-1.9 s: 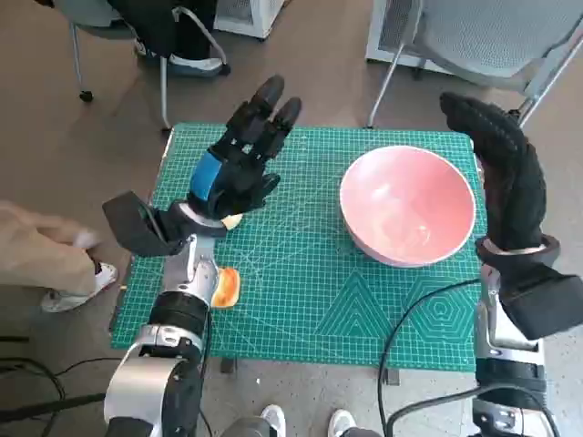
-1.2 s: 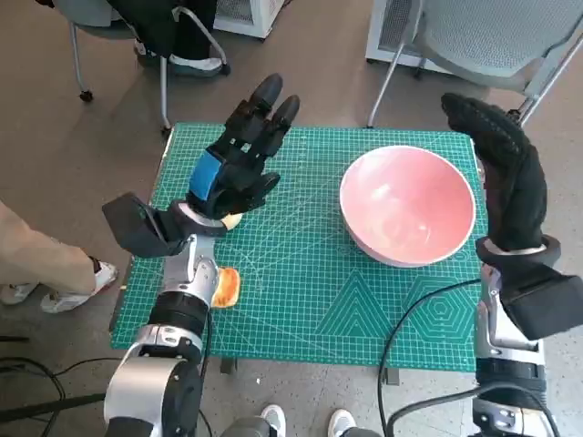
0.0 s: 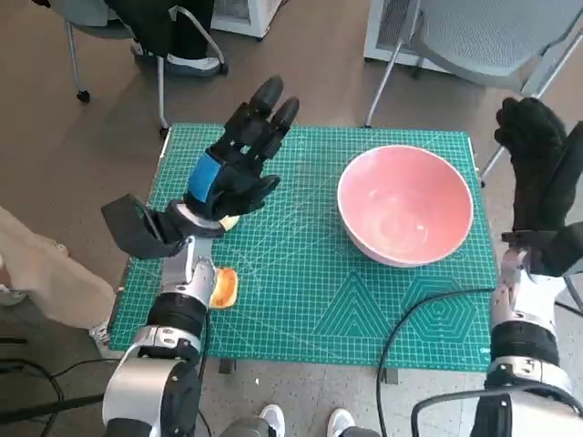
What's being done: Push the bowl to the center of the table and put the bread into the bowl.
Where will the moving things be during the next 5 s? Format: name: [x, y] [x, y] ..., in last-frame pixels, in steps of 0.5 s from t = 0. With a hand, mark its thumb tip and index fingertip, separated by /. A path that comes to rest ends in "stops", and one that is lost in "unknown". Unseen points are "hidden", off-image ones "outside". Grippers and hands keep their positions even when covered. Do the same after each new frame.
pink bowl: [406, 206] [406, 206] [406, 206] [406, 206] [406, 206] [404, 206] [389, 208] [369, 211] [352, 215] [344, 217] [343, 217]
left robot hand: [278, 178]/[295, 100] [269, 180]/[286, 99] [260, 181]/[276, 98] [250, 182]/[267, 98] [244, 182]/[259, 97] [242, 182]/[255, 97] [240, 182]/[253, 98] [240, 182]/[252, 99] [239, 184]/[250, 101] stops
right robot hand: [581, 124]/[528, 99] [569, 133]/[519, 115] [556, 142]/[510, 132] [544, 151]/[501, 147] [537, 159]/[496, 157] [524, 166]/[484, 165] [501, 168]/[462, 167] [478, 166]/[440, 164] [459, 163]/[422, 161] [447, 159]/[412, 158] [466, 141]/[430, 135]

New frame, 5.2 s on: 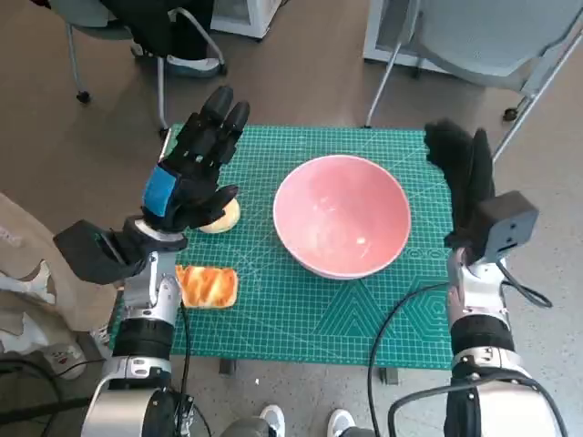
left robot hand: [236, 188]/[245, 104] [239, 188]/[247, 103] [242, 188]/[250, 103] [236, 205]/[241, 109] [201, 264]/[218, 148] [177, 293]/[215, 184] [169, 302]/[228, 211] [165, 308]/[236, 226] [169, 309]/[238, 227] [174, 308]/[235, 230] [179, 309]/[237, 238]
right robot hand: [481, 129]/[444, 121] [474, 132]/[420, 112] [467, 135]/[397, 104] [461, 139]/[386, 103] [464, 138]/[388, 100] [462, 137]/[385, 100] [458, 135]/[380, 102] [458, 134]/[380, 102] [466, 133]/[385, 100] stops

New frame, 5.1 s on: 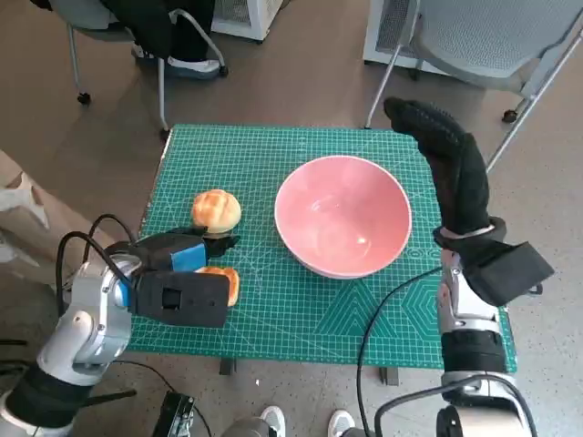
long bread roll: [200, 286] [200, 286] [200, 286] [200, 286] [199, 291] [199, 298] [199, 300] [200, 298] [201, 289] [202, 263] [214, 231]
left robot hand: [180, 310]/[238, 239] [180, 310]/[238, 239] [181, 311]/[235, 242] [185, 312]/[235, 251] [189, 315]/[234, 265] [192, 319]/[232, 280] [194, 319]/[230, 284] [194, 317]/[230, 282] [193, 309]/[230, 272] [189, 285]/[229, 244] [199, 255]/[243, 212]

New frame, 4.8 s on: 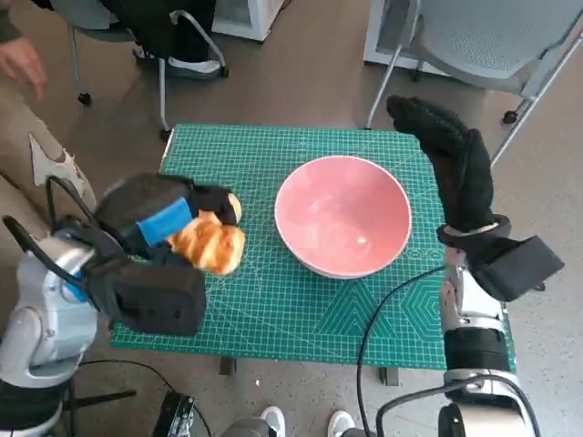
long bread roll: [201, 241] [234, 216] [266, 191] [303, 166] [349, 156] [365, 158] [347, 187] [336, 205] [326, 220] [327, 224] [344, 212]
left robot hand: [187, 265]/[230, 221] [217, 239]/[262, 198] [248, 214]/[294, 174] [284, 189]/[332, 153] [332, 178]/[370, 146] [349, 175]/[393, 136] [339, 176]/[400, 125] [321, 173]/[387, 104] [302, 170]/[368, 81] [265, 180]/[327, 76] [203, 209]/[254, 98]
right robot hand: [475, 130]/[390, 100] [476, 132]/[391, 101] [477, 133]/[393, 102] [476, 136]/[394, 104] [495, 142]/[412, 106] [502, 147]/[422, 109] [503, 147]/[423, 108] [500, 146]/[421, 108] [497, 146]/[418, 109] [489, 143]/[409, 108] [473, 136]/[390, 105]

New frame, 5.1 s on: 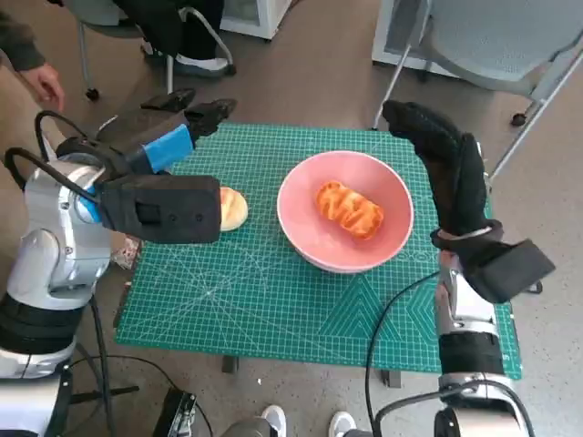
left robot hand: [187, 217]/[234, 104] [187, 219]/[234, 117] [191, 221]/[234, 133] [194, 224]/[236, 152] [200, 227]/[231, 160] [206, 231]/[233, 167] [208, 236]/[235, 173] [207, 240]/[234, 178] [207, 241]/[233, 179] [210, 241]/[235, 179] [214, 240]/[237, 179]
right robot hand: [468, 135]/[385, 105] [467, 133]/[385, 103] [470, 133]/[387, 104] [472, 133]/[389, 104] [475, 131]/[392, 102] [476, 131]/[393, 103] [480, 130]/[396, 100] [484, 132]/[399, 101] [488, 137]/[403, 105] [492, 140]/[407, 107] [497, 143]/[411, 110]

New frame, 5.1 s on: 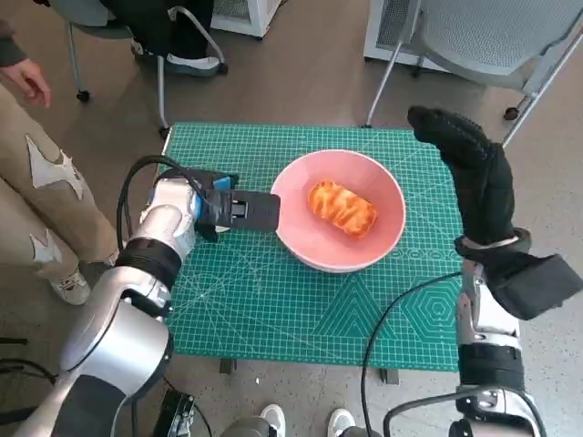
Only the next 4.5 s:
round bread bun: [216, 210] hidden hidden [208, 216] [207, 215] [206, 214] hidden [225, 108] [249, 111] [323, 142]
left robot hand: [214, 240]/[238, 179] [210, 235]/[234, 191] [207, 233]/[233, 198] [206, 232]/[232, 200] [203, 231]/[230, 199] [199, 213]/[229, 180] [200, 172]/[235, 133] [206, 134]/[246, 91] [227, 136]/[271, 94] [298, 161]/[348, 122]
right robot hand: [497, 144]/[412, 110] [502, 144]/[416, 110] [503, 144]/[417, 111] [502, 143]/[416, 111] [499, 141]/[414, 110] [494, 137]/[409, 106] [485, 132]/[400, 101] [478, 127]/[391, 99] stops

